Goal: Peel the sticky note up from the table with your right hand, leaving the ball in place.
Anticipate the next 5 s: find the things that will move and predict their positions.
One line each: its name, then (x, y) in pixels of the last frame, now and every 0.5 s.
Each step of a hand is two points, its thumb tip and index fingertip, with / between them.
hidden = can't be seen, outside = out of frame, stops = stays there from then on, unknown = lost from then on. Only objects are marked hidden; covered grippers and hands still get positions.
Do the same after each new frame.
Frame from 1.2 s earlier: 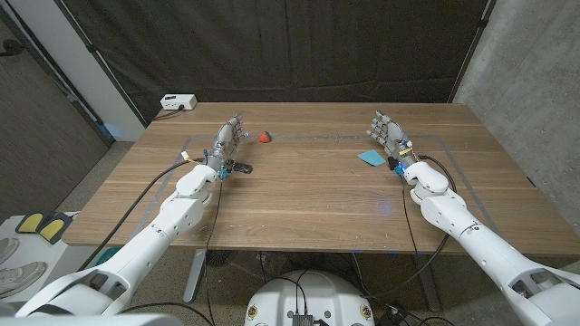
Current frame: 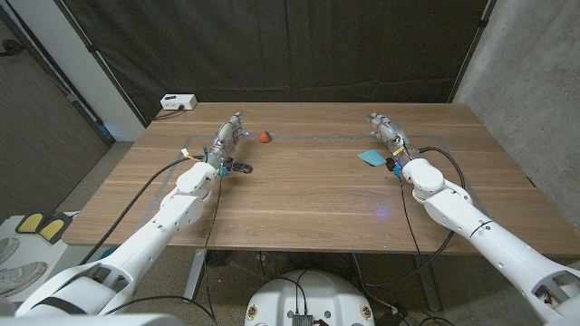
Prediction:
right robot hand: (367, 118)/(372, 114) (363, 120)/(370, 114) (360, 124)/(368, 116) (359, 129)/(368, 119) (360, 134)/(369, 123) (363, 140)/(372, 126) (366, 145)/(374, 130) (367, 151)/(374, 135) (368, 156)/(374, 140) (371, 159)/(375, 145) (373, 161)/(376, 150)

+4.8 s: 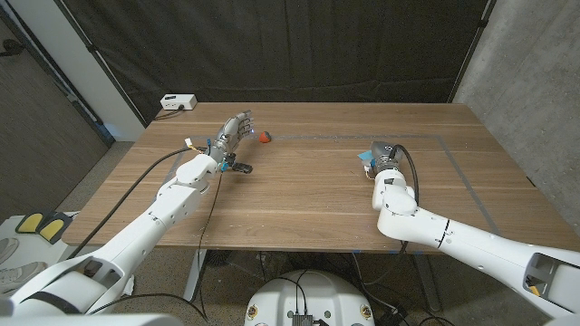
blue sticky note: (372, 158) (372, 158) (372, 158) (372, 157) (374, 155) (376, 150) (365, 138) (353, 128) (349, 117) (342, 117) (335, 126)
right robot hand: (372, 160)/(375, 149) (373, 161)/(376, 152) (374, 161)/(376, 154) (375, 160)/(377, 154) (375, 157)/(378, 153) (374, 152)/(376, 147) (364, 140)/(368, 136) (354, 131)/(357, 126) (352, 120)/(354, 114) (352, 113)/(356, 106) (354, 110)/(363, 101)

